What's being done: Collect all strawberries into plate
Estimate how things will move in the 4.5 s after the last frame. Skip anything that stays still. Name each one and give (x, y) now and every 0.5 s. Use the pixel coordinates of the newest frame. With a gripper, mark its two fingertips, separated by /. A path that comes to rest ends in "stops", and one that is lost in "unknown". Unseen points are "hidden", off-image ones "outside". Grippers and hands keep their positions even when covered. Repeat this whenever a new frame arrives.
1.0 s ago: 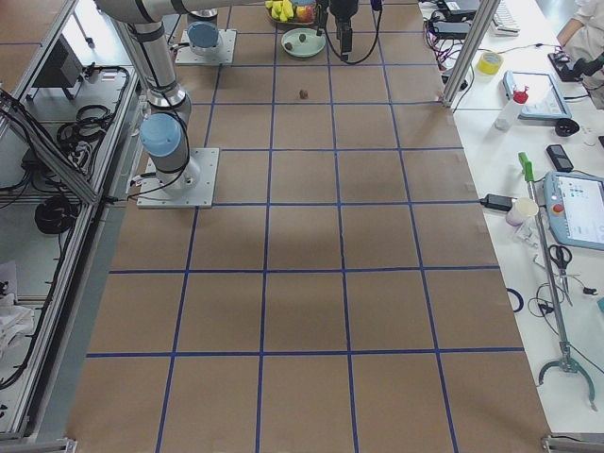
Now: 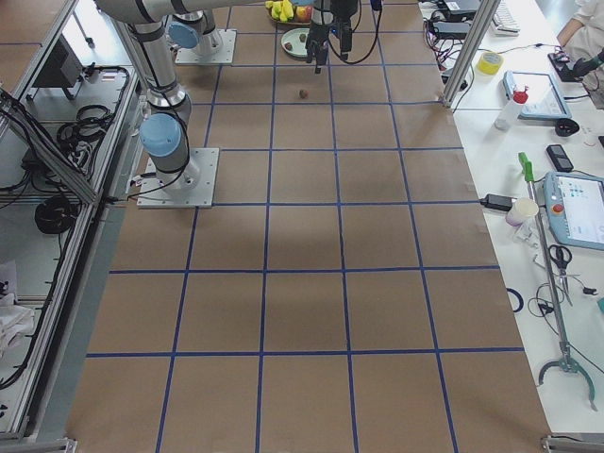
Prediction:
small dark red strawberry: (303, 93) (303, 93) (304, 92) (313, 72) (323, 53) (322, 42) (314, 38) (305, 41) (296, 46) (293, 48)
robot's left gripper: (309, 64)/(317, 73) (302, 81)/(311, 92) (299, 88)/(306, 97) (306, 90)/(309, 94) (325, 61)/(328, 64) (316, 36)/(318, 40) (308, 37)/(309, 41) (318, 23)/(320, 33) (329, 6)/(332, 17) outside

